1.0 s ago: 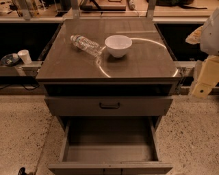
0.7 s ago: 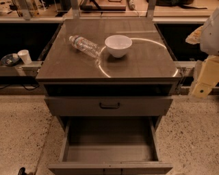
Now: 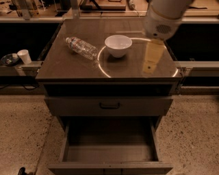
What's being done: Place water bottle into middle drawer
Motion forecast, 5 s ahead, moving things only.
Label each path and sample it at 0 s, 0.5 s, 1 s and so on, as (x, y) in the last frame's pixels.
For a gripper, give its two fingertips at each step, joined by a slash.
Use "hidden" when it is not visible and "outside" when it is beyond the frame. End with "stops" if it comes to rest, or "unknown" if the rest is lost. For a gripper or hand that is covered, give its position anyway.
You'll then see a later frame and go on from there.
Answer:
clear plastic water bottle: (82, 48) (85, 47) (87, 46) (85, 47) (82, 49) (79, 50) (77, 47) (78, 48) (83, 59) (102, 92) (108, 101)
robot gripper with yellow fingers: (147, 75)/(144, 33) (115, 66)/(114, 31) (83, 58)/(84, 30) (75, 59)/(81, 34) (76, 60)/(84, 39) (79, 59)/(86, 45) (82, 57)/(87, 43) (88, 59)/(89, 44) (98, 71)/(94, 52) (114, 102)/(110, 85) (119, 111)/(115, 94)

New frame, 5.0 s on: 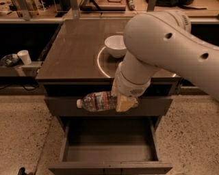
clear plastic water bottle: (108, 101) (112, 114) (114, 133) (117, 136) (120, 139) (125, 144) (128, 149) (129, 151) (129, 152) (131, 154) (131, 155)
robot gripper with yellow fingers: (119, 111)/(115, 94) (121, 125)/(118, 108) (120, 142)/(119, 126) (123, 145)/(123, 130) (127, 148)/(127, 133) (130, 153)/(131, 139) (133, 157)/(134, 143) (133, 159)/(135, 143) (133, 161)/(134, 141) (138, 163)/(139, 135) (147, 170)/(147, 138)

